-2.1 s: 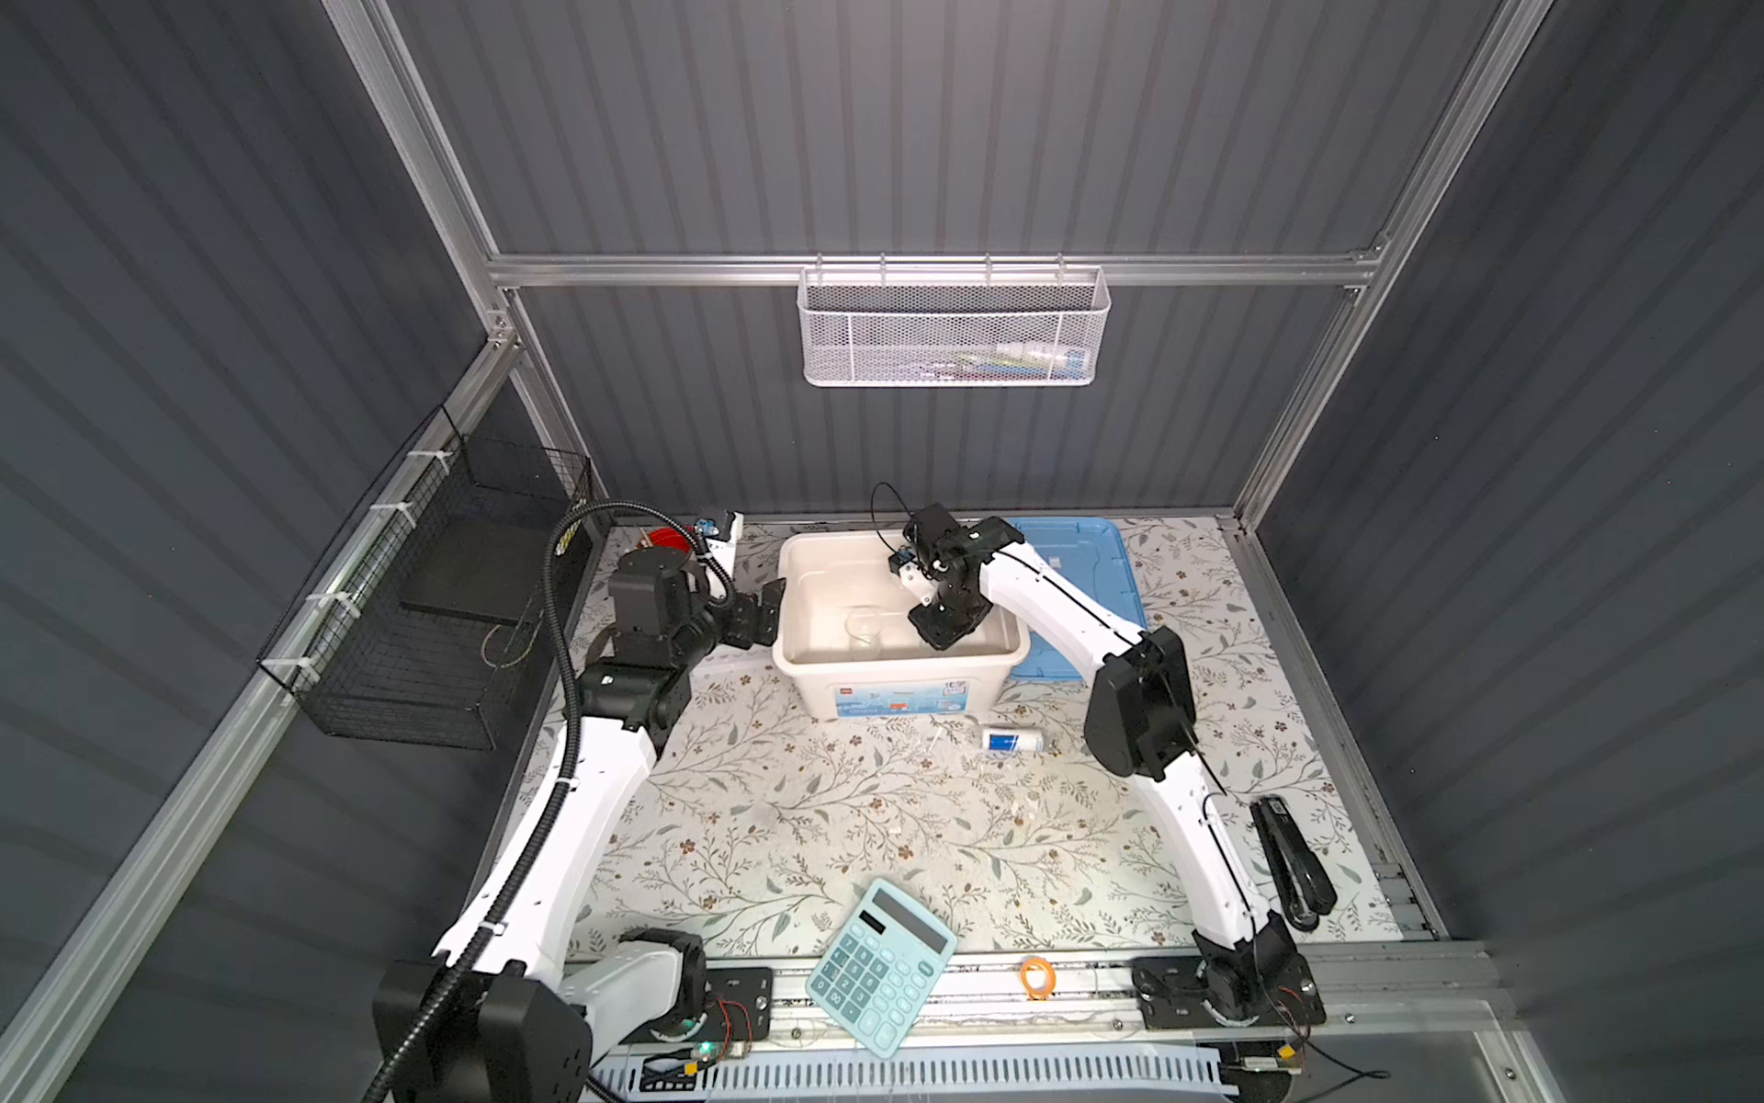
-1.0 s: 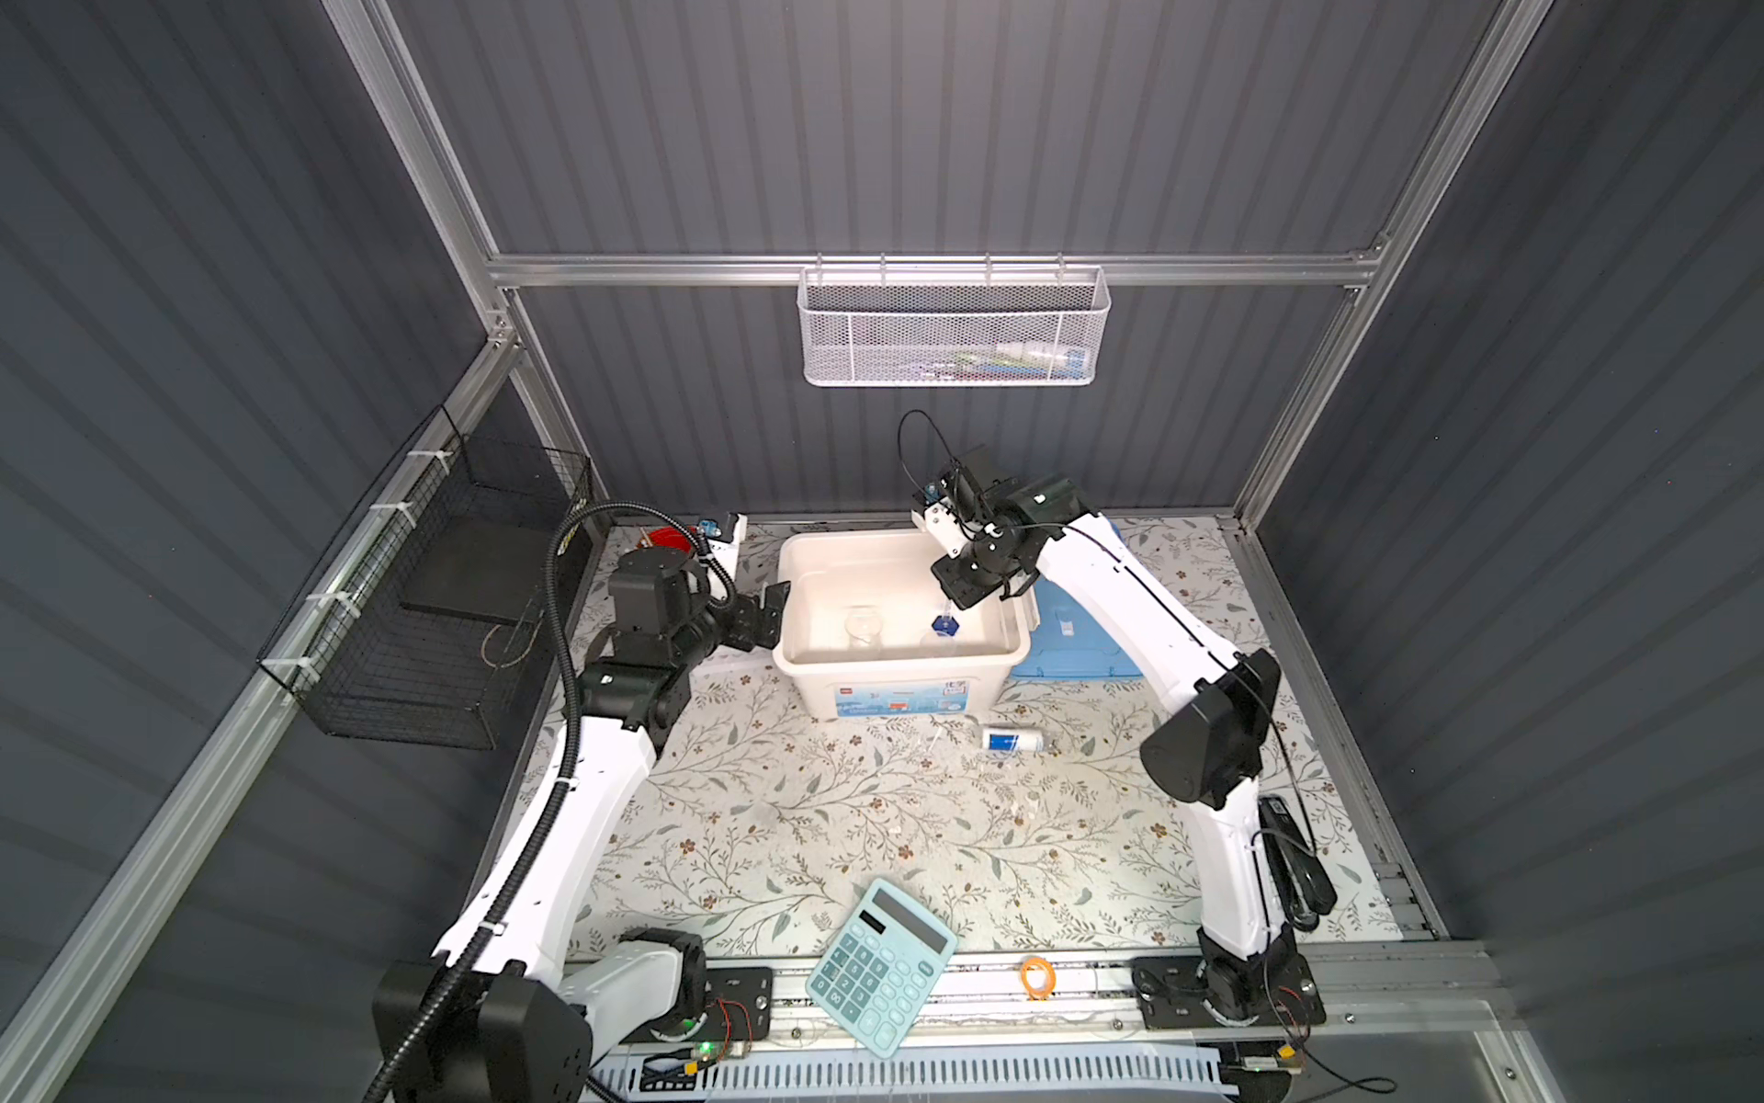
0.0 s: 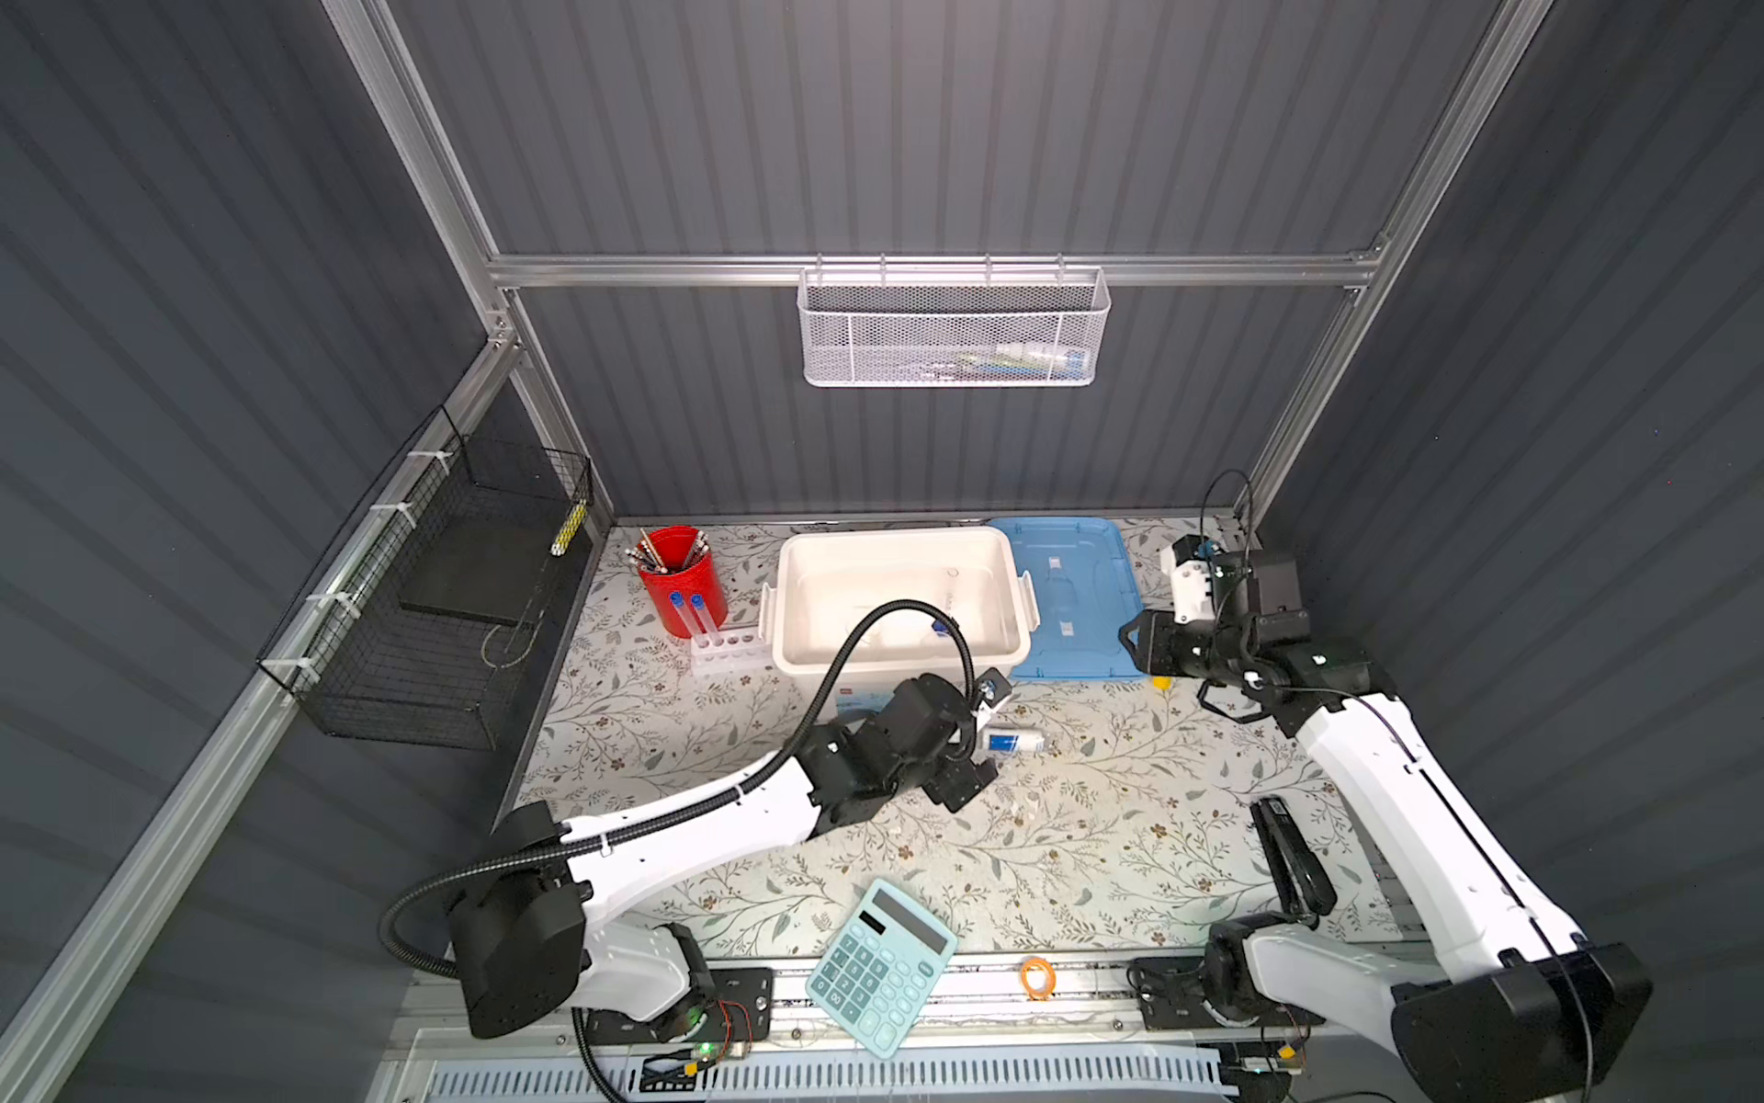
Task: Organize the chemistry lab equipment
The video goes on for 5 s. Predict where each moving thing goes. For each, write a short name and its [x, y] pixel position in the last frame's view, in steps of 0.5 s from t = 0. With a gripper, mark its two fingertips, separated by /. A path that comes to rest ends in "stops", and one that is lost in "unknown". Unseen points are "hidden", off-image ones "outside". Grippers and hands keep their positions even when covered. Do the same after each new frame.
left gripper: [992, 761]/[978, 789] [989, 778]/[975, 809] [990, 787]/[976, 820] [996, 781]/[983, 814] [985, 767]/[973, 800] [987, 753]/[982, 785] [991, 741]/[986, 772] [998, 739]/[993, 769] [1002, 739]/[997, 769] [1008, 739]/[1007, 767] [1011, 739]/[1013, 767]
right gripper: [1119, 634]/[1136, 667] [1112, 645]/[1130, 676] [1109, 650]/[1128, 680] [1110, 648]/[1130, 679] [1111, 648]/[1130, 678] [1111, 648]/[1130, 678] [1111, 648]/[1130, 678] [1110, 649]/[1129, 679] [1099, 659]/[1118, 688] [1056, 700]/[1073, 724] [1034, 715]/[1053, 735]

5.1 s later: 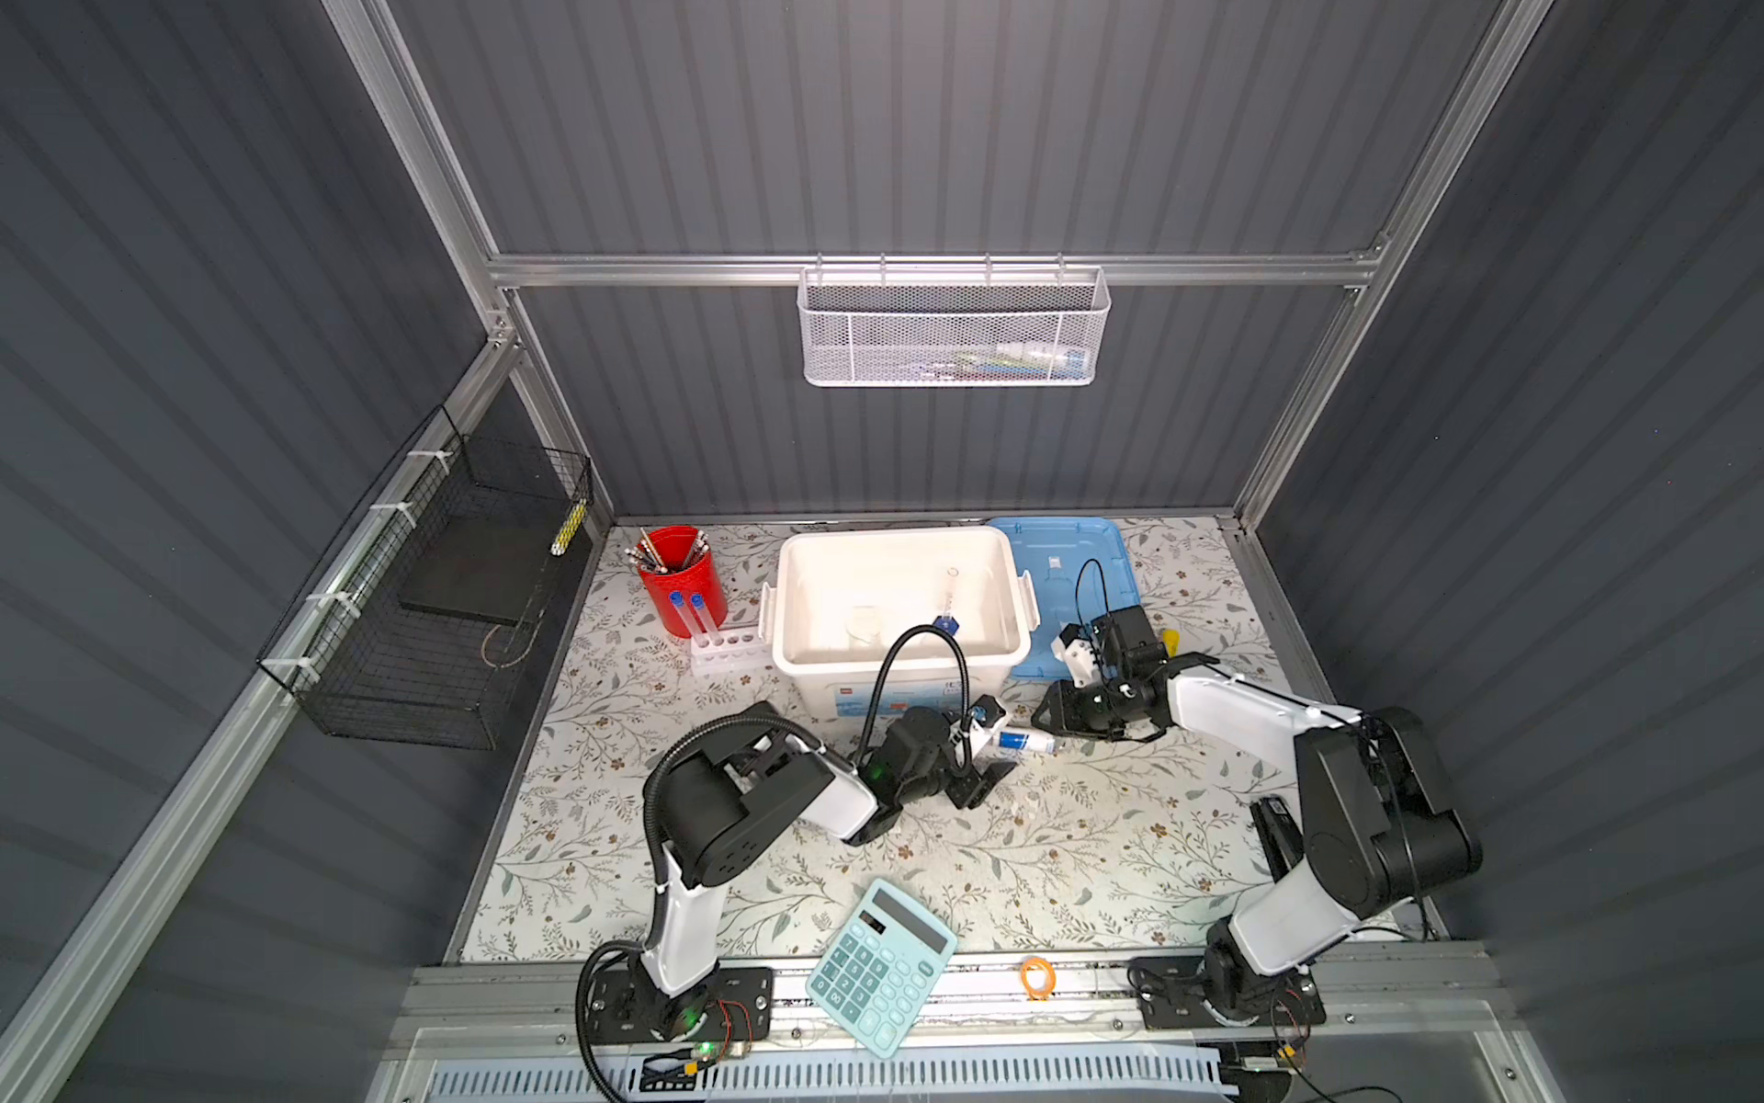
small white bottle with blue label: [1023, 742] [1023, 747] [1025, 753] [1028, 758] [1034, 761] [1039, 761] [1039, 758] [1036, 753] [1049, 748] [1000, 680] [927, 619]
left gripper: [1011, 739]/[1014, 767] [1014, 739]/[1023, 764] [1017, 740]/[1021, 767] [1020, 742]/[1020, 769] [1017, 747]/[1014, 764] [1017, 747]/[1011, 764] [1017, 750]/[1011, 764] [1014, 745]/[1011, 761] [1025, 739]/[1019, 756] [973, 677]/[968, 697] [901, 620]/[898, 641]
right gripper: [1031, 717]/[1050, 736] [1023, 725]/[1042, 745] [1020, 728]/[1039, 747] [1017, 731]/[1036, 750] [1020, 733]/[1039, 753] [1023, 733]/[1042, 753] [1028, 731]/[1047, 753] [1056, 717]/[1075, 739] [1089, 696]/[1106, 724] [1095, 690]/[1113, 717] [1097, 680]/[1116, 709]

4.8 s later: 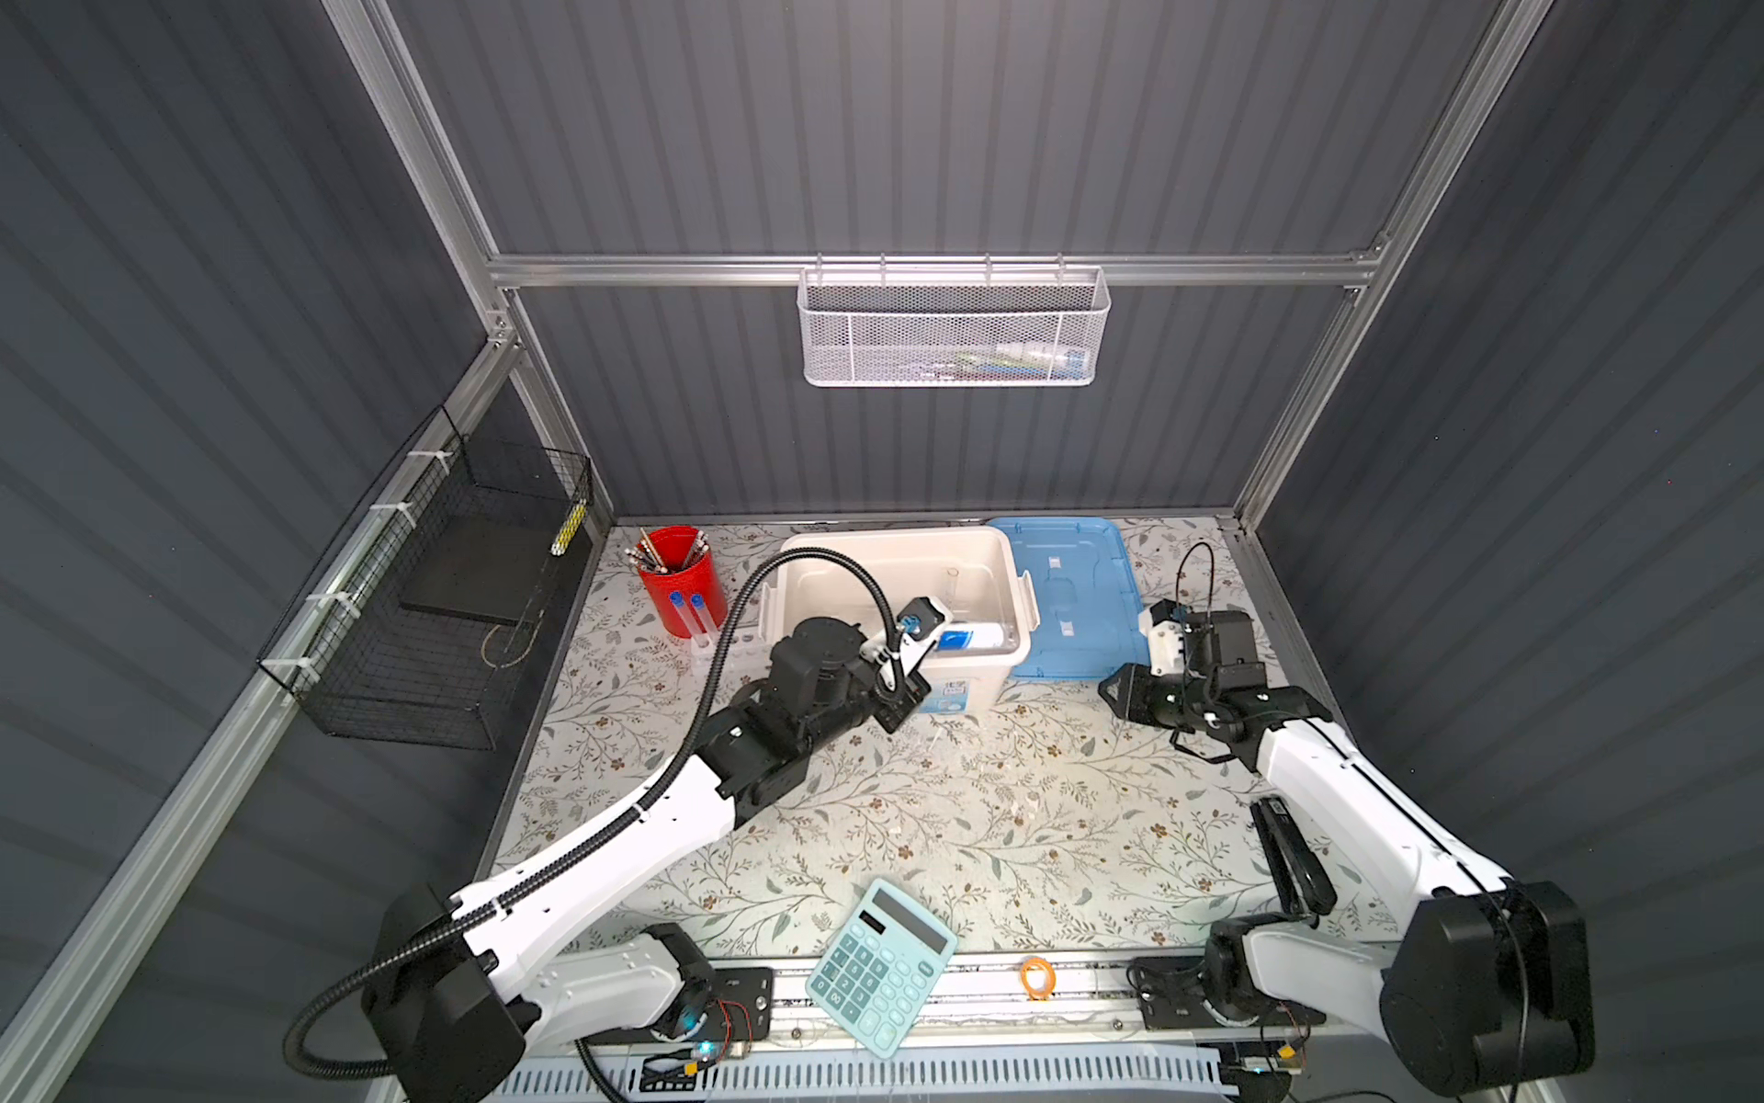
small white bottle with blue label: [967, 637] [880, 603] [882, 631] [884, 629] [882, 627] [879, 626] [882, 627] [882, 631] [880, 633] [877, 641] [879, 648]
left gripper: [940, 637]/[934, 659] [856, 605]/[856, 624] [863, 628]/[863, 645] [865, 623]/[865, 639] [863, 620]/[861, 637] [860, 618]/[857, 634] [865, 617]/[860, 633] [868, 620]/[860, 636] stops
right gripper: [1097, 687]/[1116, 714] [1097, 671]/[1117, 701] [1099, 659]/[1118, 686] [1094, 641]/[1114, 666] [1096, 631]/[1116, 654] [1097, 620]/[1119, 642] stops

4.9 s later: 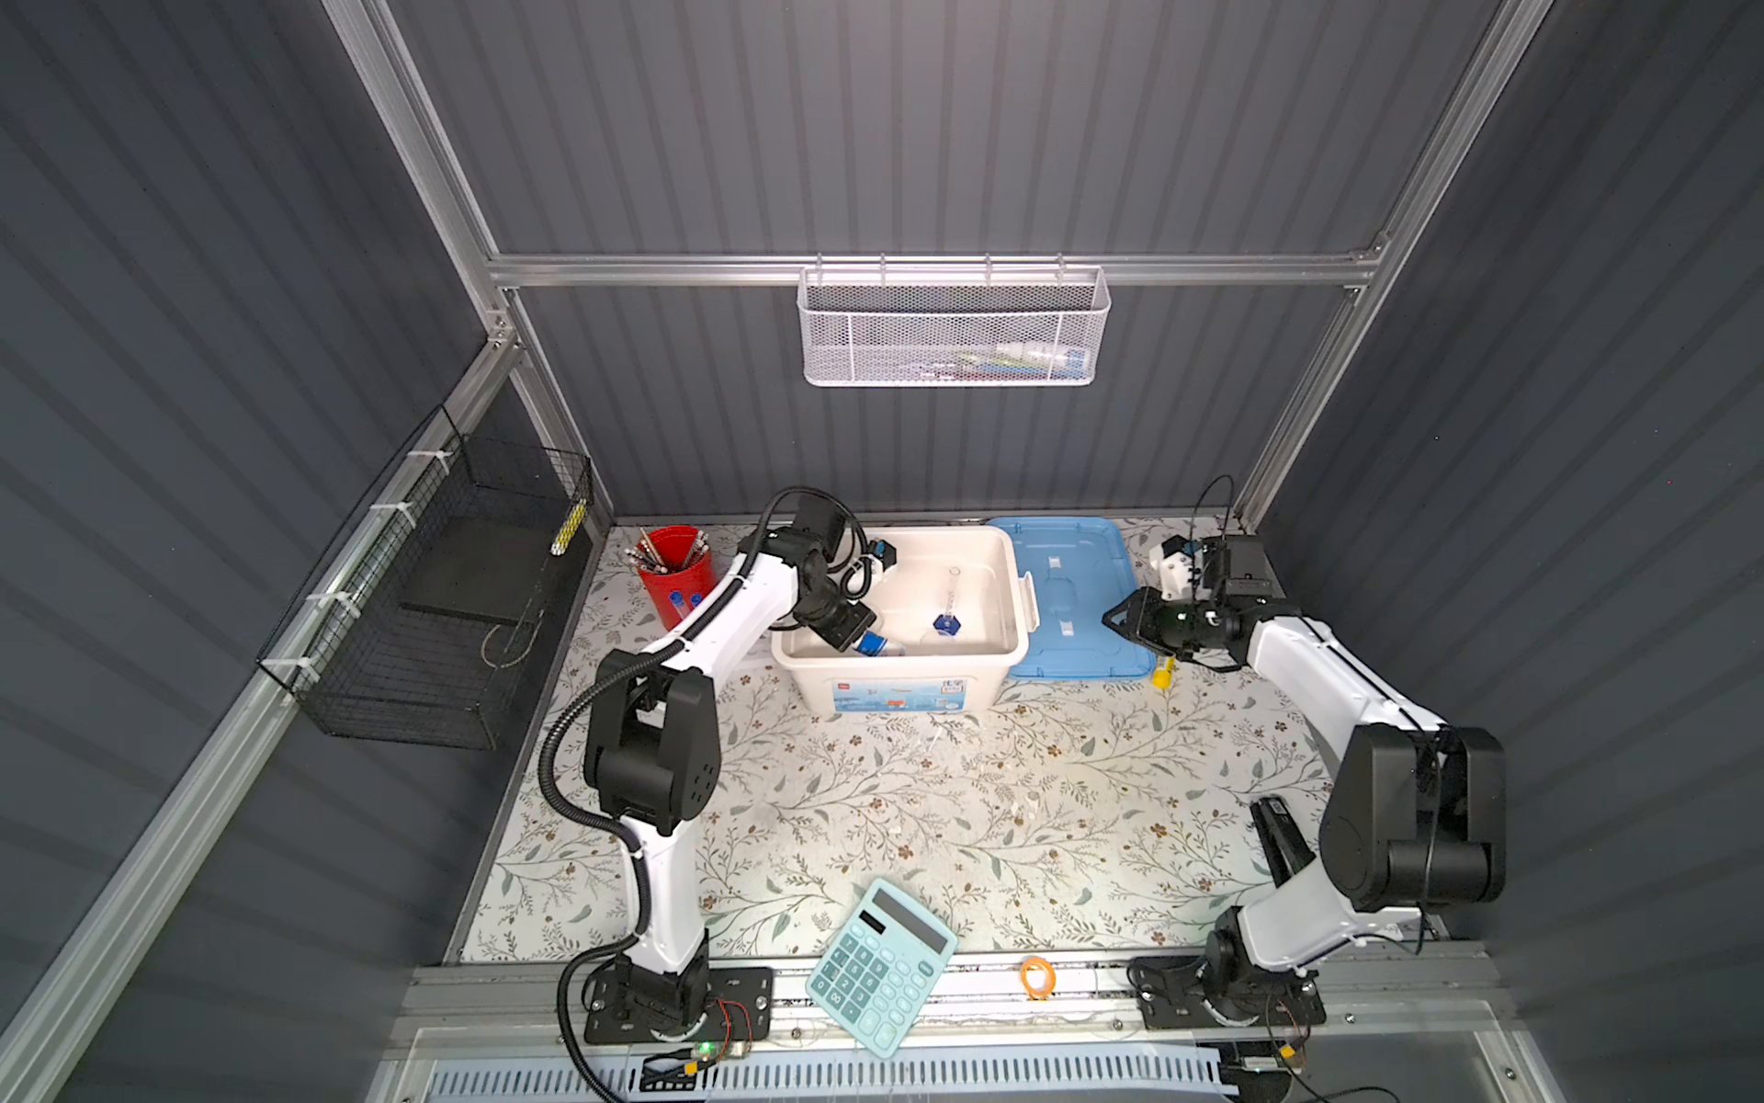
left gripper: [874, 629]/[860, 648] [871, 626]/[852, 654] [873, 618]/[852, 646] [876, 594]/[852, 622] [817, 570]/[801, 602] stops
right gripper: [1102, 618]/[1122, 640] [1102, 615]/[1122, 637] [1112, 609]/[1132, 631] [1139, 600]/[1158, 620] [1151, 587]/[1166, 611] [1147, 590]/[1161, 615] [1142, 591]/[1154, 616] [1138, 590]/[1150, 615] stops

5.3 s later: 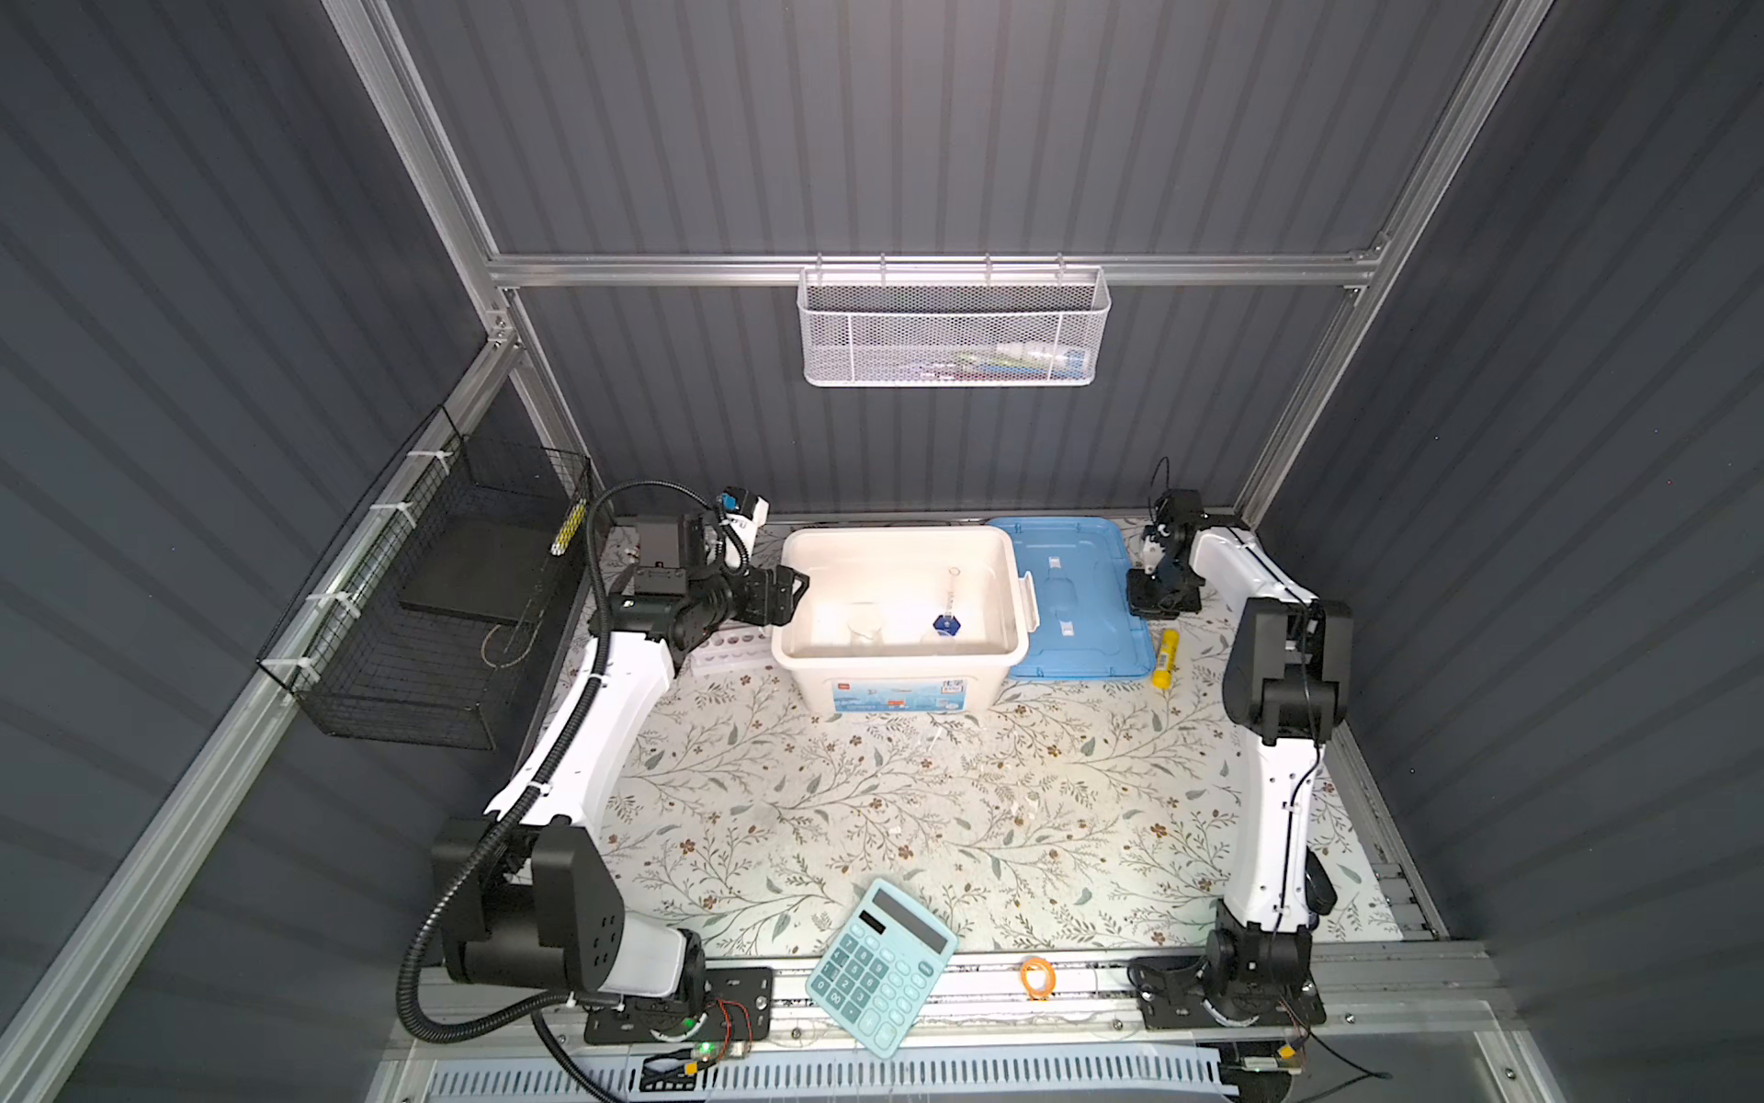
blue plastic lid: [1072, 596] [1072, 596] [1075, 596] [1078, 596] [1078, 596] [1079, 595] [1090, 586] [1118, 559] [1153, 535] [1175, 535] [1168, 537]
left gripper: [810, 576]/[794, 612] [810, 582]/[794, 618] [810, 582]/[794, 618] [810, 582]/[794, 618] [810, 582]/[794, 618] [810, 582]/[794, 618] [811, 583]/[794, 619] [818, 593]/[801, 629] [858, 591]/[838, 627] [931, 580]/[903, 613] [1015, 574]/[984, 604]
right gripper: [1127, 593]/[1138, 618] [1125, 598]/[1133, 620] [1127, 604]/[1133, 623] [1130, 607]/[1136, 625] [1130, 606]/[1136, 623] [1132, 602]/[1137, 619] [1146, 589]/[1151, 605] [1182, 560]/[1187, 577] [1220, 545]/[1223, 564] [1250, 555]/[1253, 574] [1253, 562]/[1256, 581]

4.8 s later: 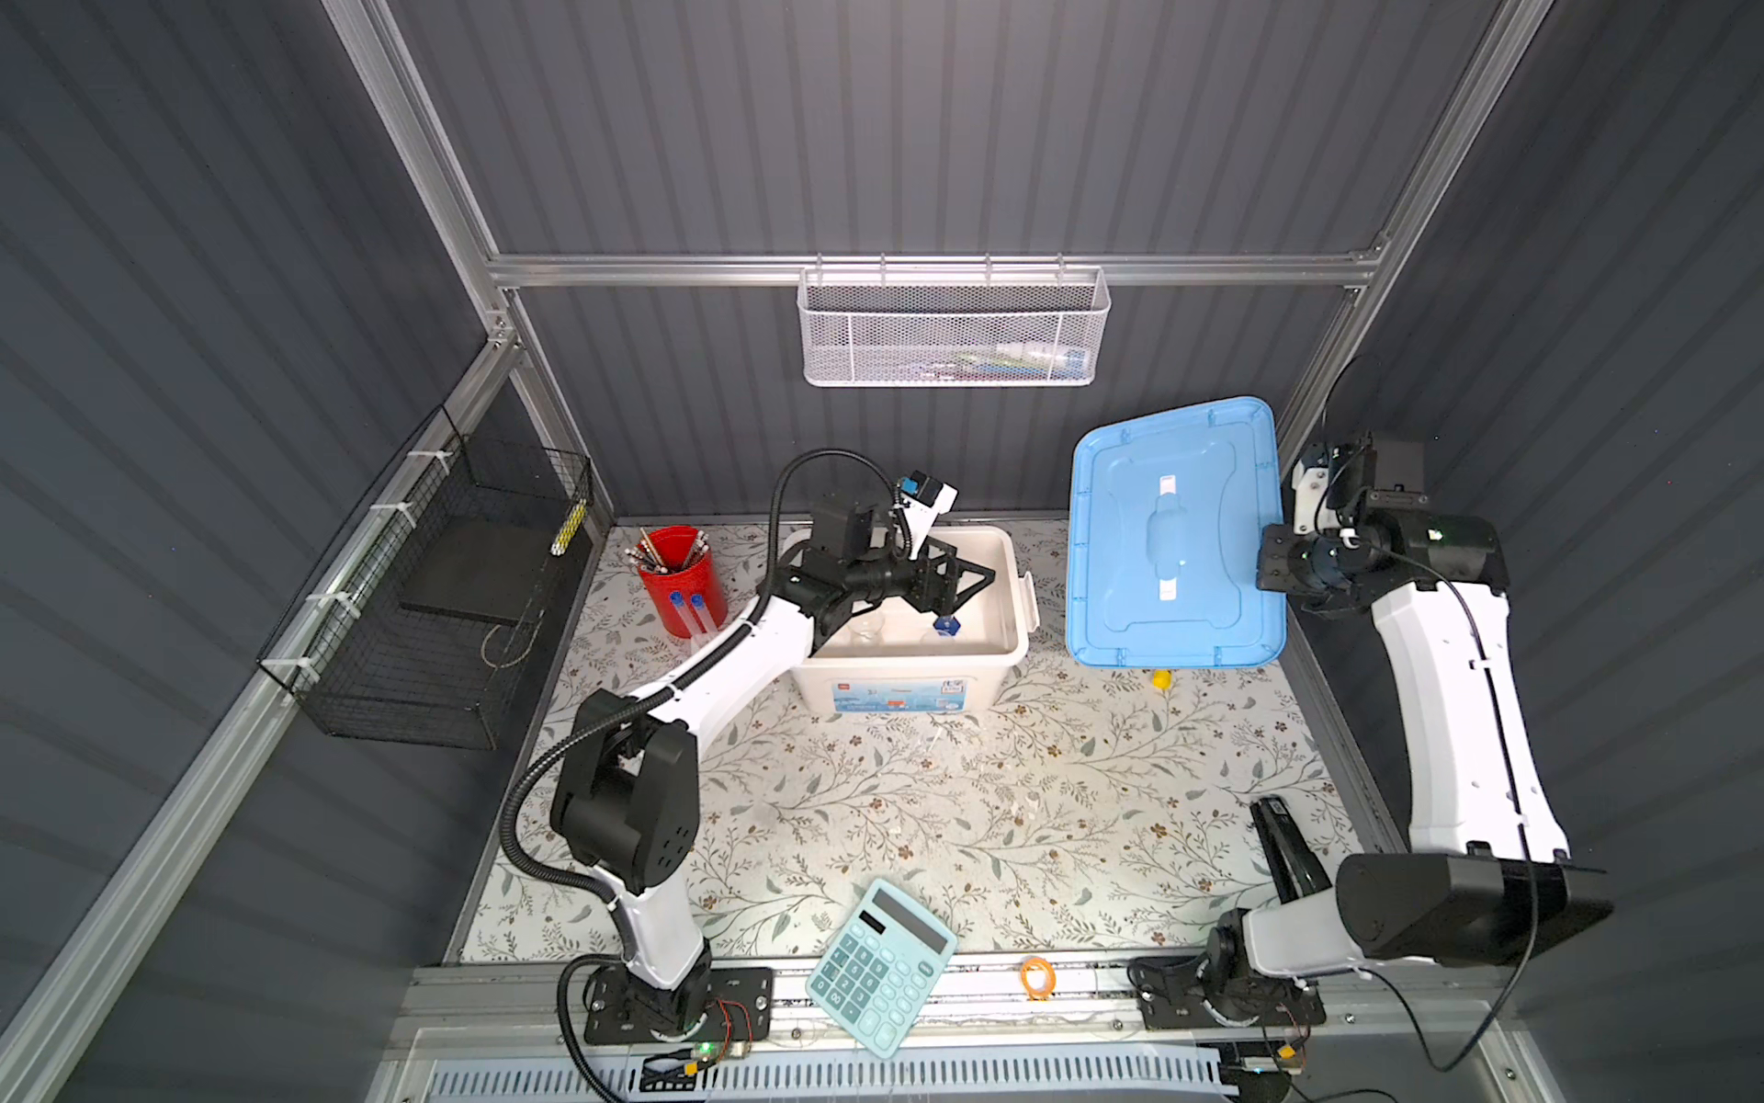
blue plastic lid: [1177, 535] [1149, 540] [1144, 535] [1138, 529] [1133, 524] [1148, 555] [1142, 524] [1134, 490] [1133, 445] [1153, 453] [1171, 460]
left gripper: [995, 571]/[965, 604] [1056, 579]/[1023, 604] [1057, 568]/[1031, 589] [1059, 557]/[1039, 574] [1061, 546]/[1047, 560] [1074, 546]/[1063, 560] [1064, 519]/[1054, 533] [1052, 491]/[1044, 505] [1043, 454]/[1033, 470] [1046, 478]/[1033, 499] [1080, 474]/[1071, 494]
right gripper: [1260, 560]/[1262, 579] [1240, 565]/[1243, 585] [1237, 563]/[1240, 583] [1235, 562]/[1238, 581] [1232, 560]/[1235, 579] [1219, 552]/[1222, 574] [1223, 531]/[1235, 564] [1228, 509]/[1251, 554] [1251, 518]/[1276, 576] [1224, 457]/[1246, 533] [1222, 446]/[1235, 519]

